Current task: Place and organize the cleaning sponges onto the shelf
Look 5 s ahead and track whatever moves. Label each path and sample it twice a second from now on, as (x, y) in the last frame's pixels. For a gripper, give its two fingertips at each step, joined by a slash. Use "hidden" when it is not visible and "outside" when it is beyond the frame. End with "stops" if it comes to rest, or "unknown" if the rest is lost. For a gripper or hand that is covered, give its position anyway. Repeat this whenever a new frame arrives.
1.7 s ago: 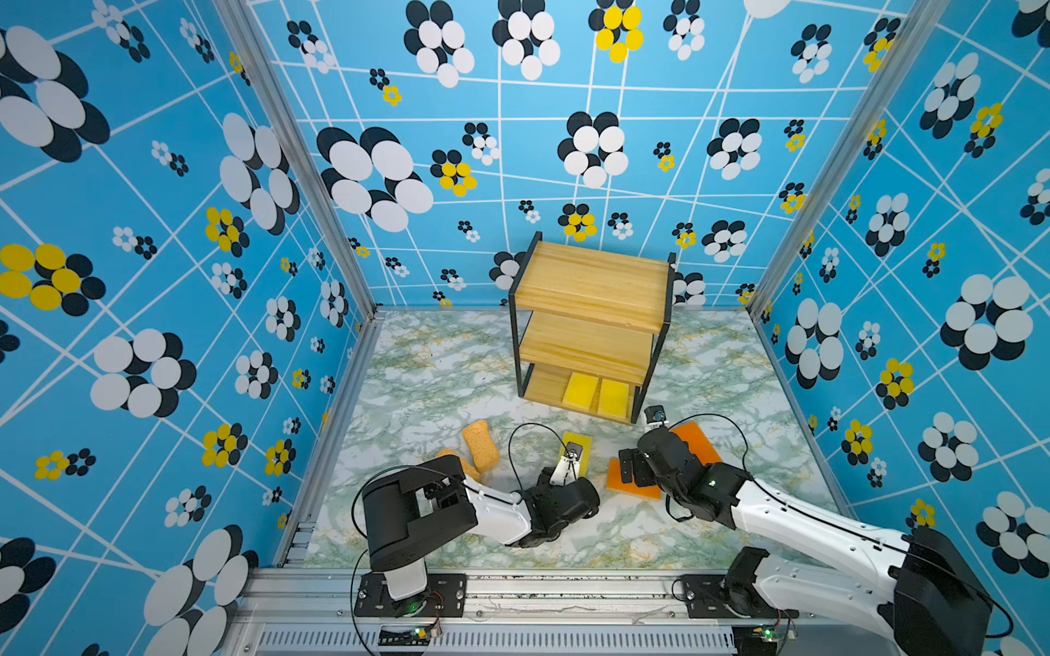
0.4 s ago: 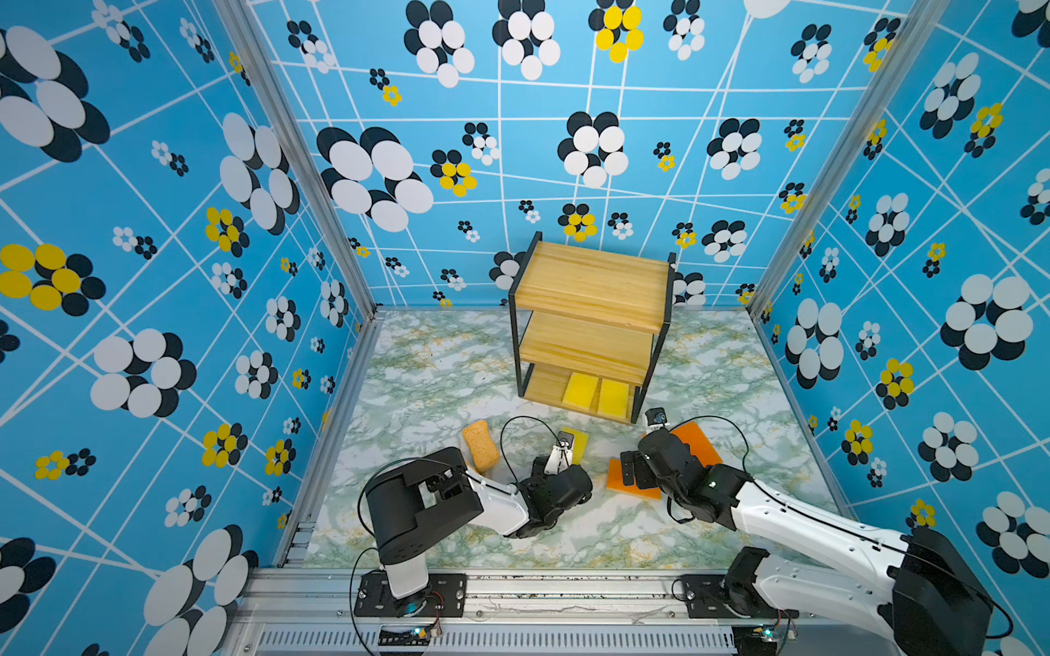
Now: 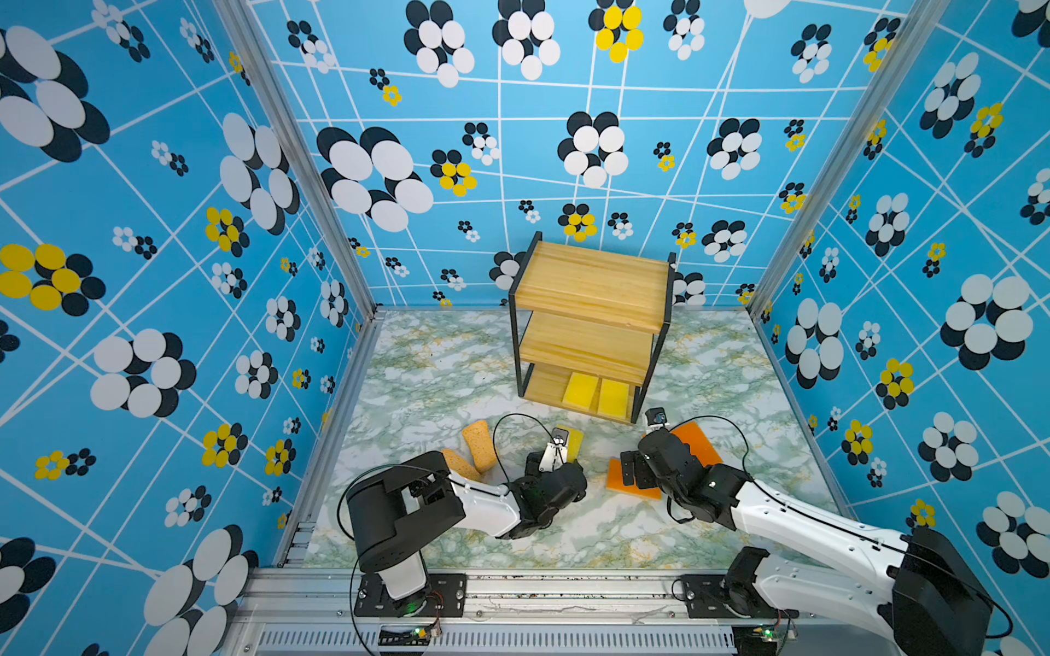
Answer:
yellow sponge: (568, 449) (567, 449) (566, 449) (566, 446) (563, 432) (551, 398) (553, 385) stops
robot's left gripper: (545, 453)/(574, 462) (534, 439)/(569, 448) (542, 453)/(577, 465) (550, 458)/(570, 465) (550, 447)/(568, 452) (538, 411)/(556, 414) (545, 403)/(562, 407) (544, 402)/(561, 406) stops

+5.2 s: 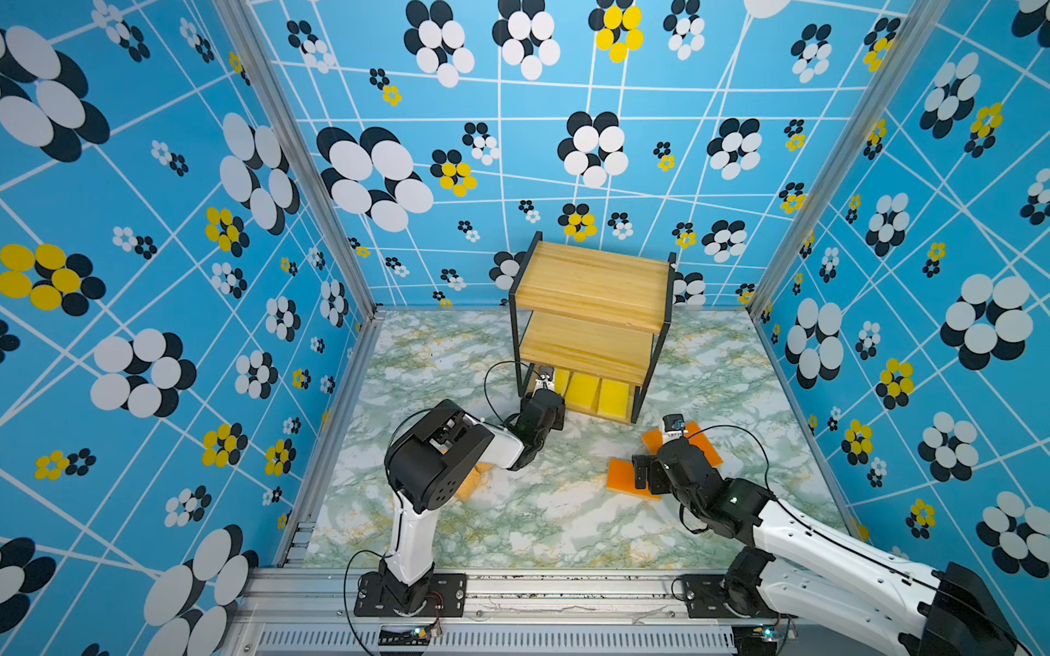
robot's left gripper: (542, 393)/(560, 397) (543, 395)/(561, 399) (543, 395)/(561, 398) (537, 394)/(567, 400) (536, 392)/(572, 400) (533, 392)/(569, 399) (532, 389)/(570, 397) (515, 393)/(556, 400) (486, 422)/(528, 426) (478, 433)/(520, 433) (471, 440)/(512, 440)
robot's right gripper: (634, 458)/(676, 455) (634, 458)/(676, 455) (634, 458)/(676, 455) (634, 458)/(676, 455) (635, 457)/(677, 453) (635, 457)/(677, 453) (635, 457)/(677, 454) (612, 472)/(649, 460) (582, 466)/(612, 449) (543, 453)/(568, 431) (523, 452)/(547, 429)

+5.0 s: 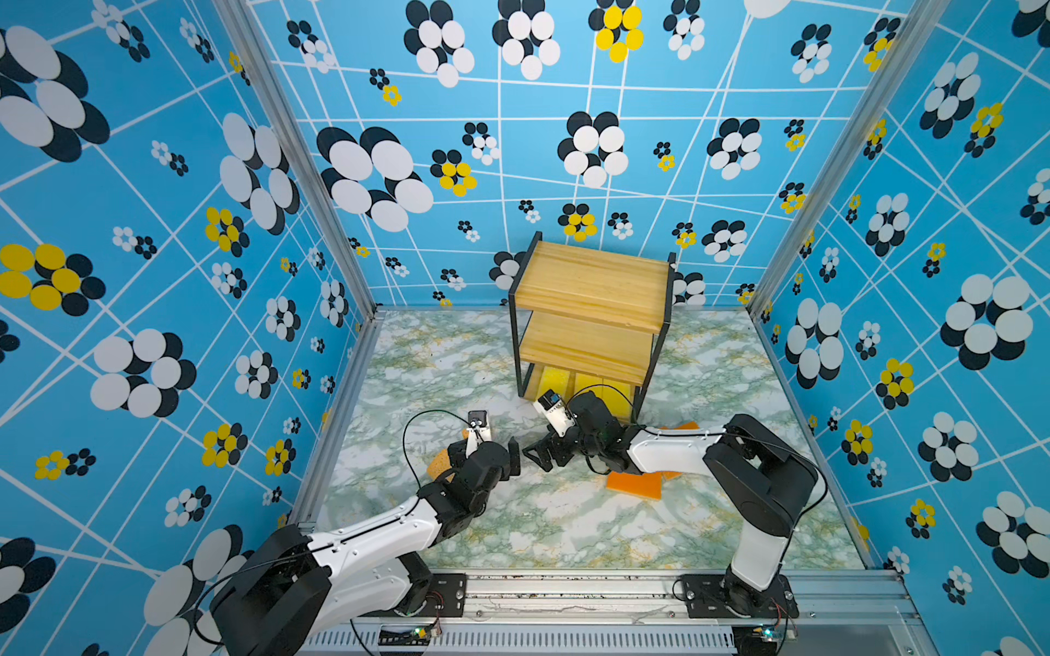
orange sponge: (635, 479) (635, 479) (635, 479) (635, 479) (635, 479) (635, 479) (635, 479) (635, 478) (621, 464) (606, 450) (604, 446)
robot's left gripper: (471, 440)/(512, 440) (466, 439)/(509, 438) (467, 441)/(509, 439) (467, 441)/(509, 440) (465, 444)/(507, 441) (468, 445)/(510, 441) (512, 441)/(551, 445) stops
robot's right gripper: (523, 452)/(547, 429) (521, 443)/(545, 421) (519, 428)/(544, 408) (520, 423)/(546, 404) (526, 429)/(551, 406) (569, 444)/(599, 423) (617, 482)/(653, 473) (631, 503)/(669, 503) (614, 499)/(650, 497) (580, 488)/(609, 482) (598, 466)/(631, 458)

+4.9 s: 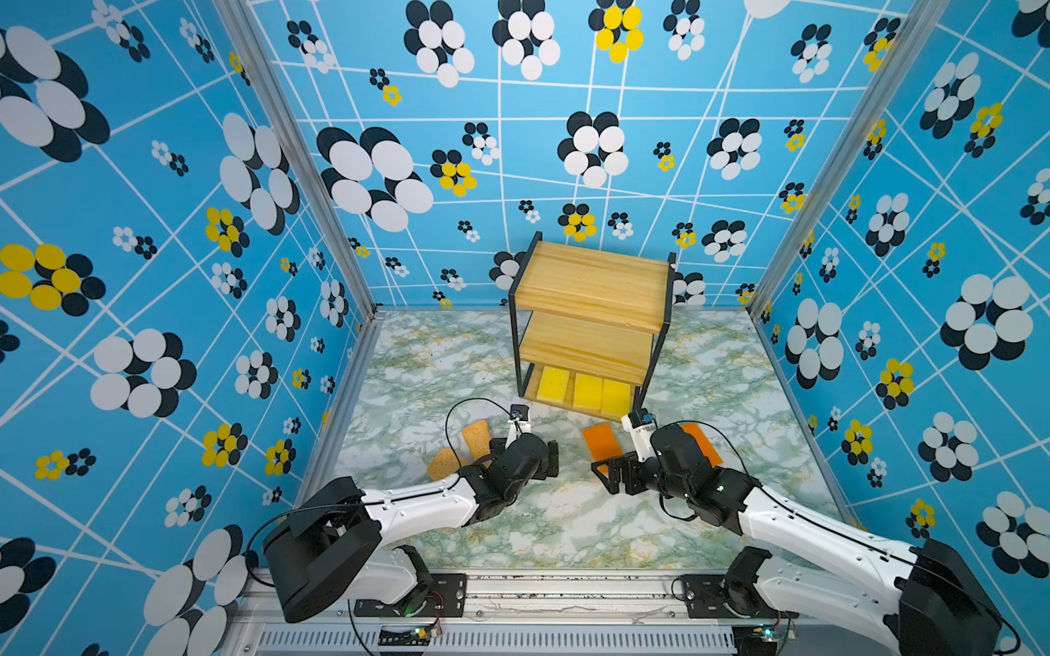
orange sponge: (604, 446) (604, 446) (600, 446) (585, 441) (584, 441) (585, 441) (586, 440) (586, 437) (590, 428) (595, 425) (601, 397)
robot's left gripper: (514, 440)/(555, 444) (527, 447)/(566, 453) (527, 446)/(566, 452) (527, 452)/(567, 460) (572, 447)/(611, 460) (564, 450)/(604, 460) (566, 460)/(598, 468) (572, 459)/(592, 464) (574, 451)/(594, 456) (578, 454)/(599, 462) (579, 415)/(601, 423)
robot's right gripper: (593, 467)/(625, 458) (604, 463)/(641, 459) (588, 464)/(622, 460) (573, 458)/(602, 452) (616, 441)/(649, 440) (624, 443)/(659, 444) (627, 444)/(662, 445) (627, 446)/(662, 447) (631, 443)/(666, 444) (635, 441)/(671, 444) (638, 439)/(674, 442)

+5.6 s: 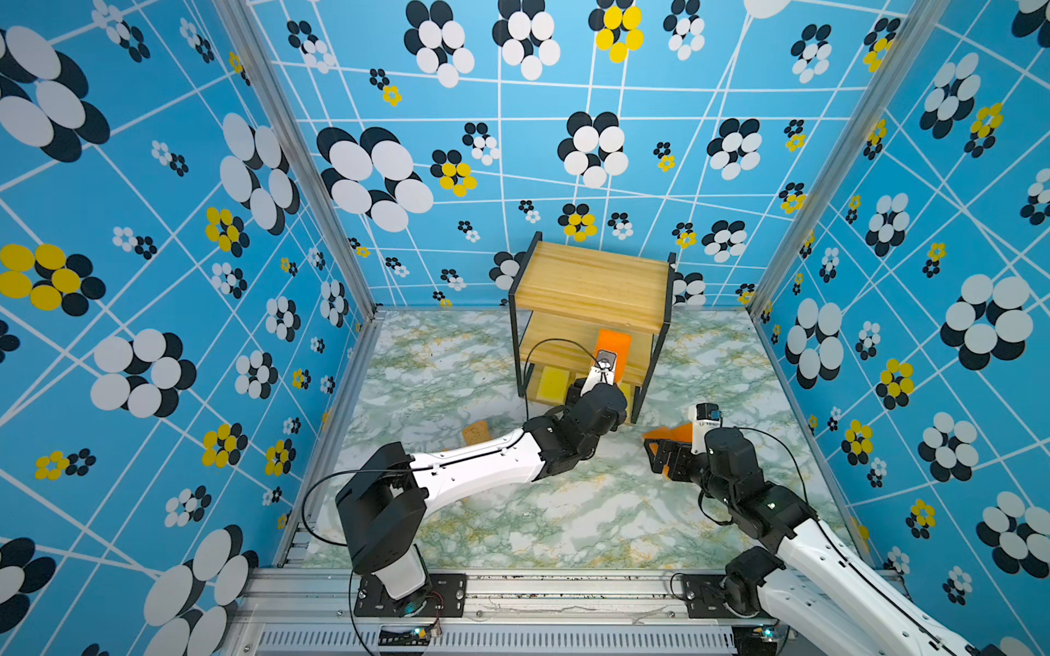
orange sponge: (666, 444) (666, 444) (666, 444) (666, 444) (666, 444) (666, 444) (666, 444) (666, 444) (666, 444) (665, 447) (642, 448)
robot's left gripper: (593, 379)/(615, 386) (603, 373)/(625, 379) (610, 363)/(632, 370) (610, 364)/(631, 371) (609, 362)/(631, 368) (598, 358)/(638, 368) (592, 362)/(634, 372) (583, 376)/(626, 387) (551, 410)/(595, 416) (539, 423)/(582, 428) (537, 425)/(580, 429)
robot's right gripper: (646, 442)/(683, 446) (649, 442)/(686, 447) (652, 441)/(689, 446) (654, 441)/(691, 446) (655, 441)/(691, 446) (655, 442)/(692, 448) (655, 442)/(692, 448) (648, 450)/(685, 454) (643, 455)/(681, 461) (644, 445)/(683, 452) (627, 443)/(662, 451)

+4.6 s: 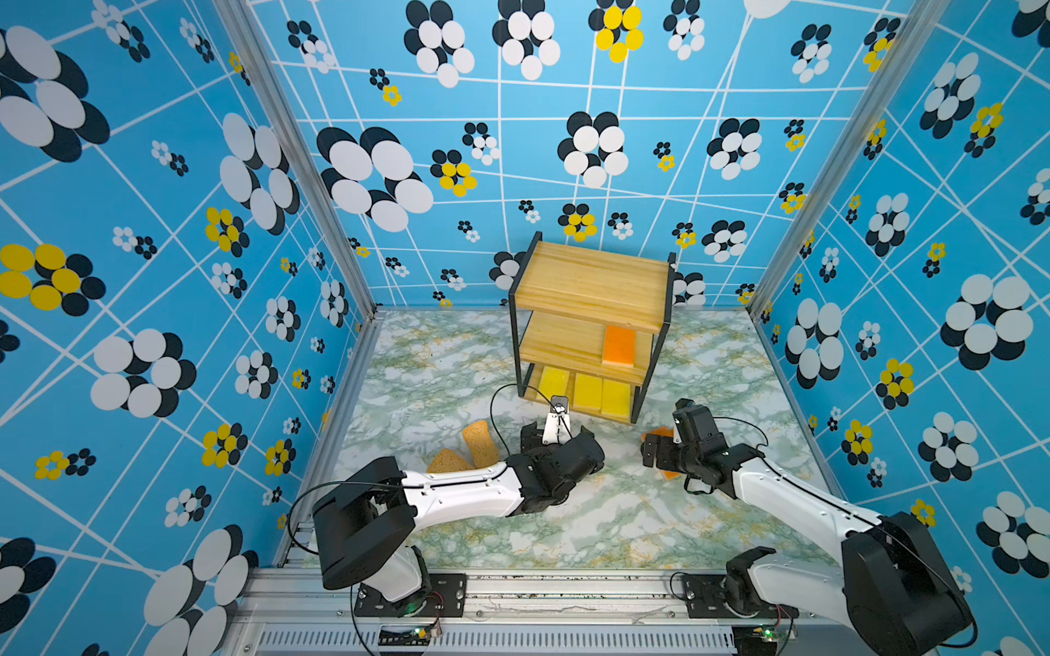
orange sponge: (664, 448) (637, 448) stops
robot's left gripper: (538, 424)/(581, 428) (536, 425)/(580, 429) (534, 431)/(577, 434) (581, 450)/(622, 464) (611, 448)/(652, 463) (610, 455)/(650, 470) (618, 459)/(641, 467) (618, 459)/(636, 465) (599, 457)/(639, 470) (582, 457)/(623, 468) (571, 460)/(612, 470)
robot's right gripper: (642, 448)/(681, 454) (619, 443)/(654, 451) (611, 442)/(644, 446) (646, 441)/(681, 454) (653, 439)/(687, 455) (658, 439)/(691, 456) (660, 438)/(693, 455) (660, 438)/(693, 455) (643, 442)/(673, 457) (630, 449)/(655, 465) (610, 448)/(632, 462)

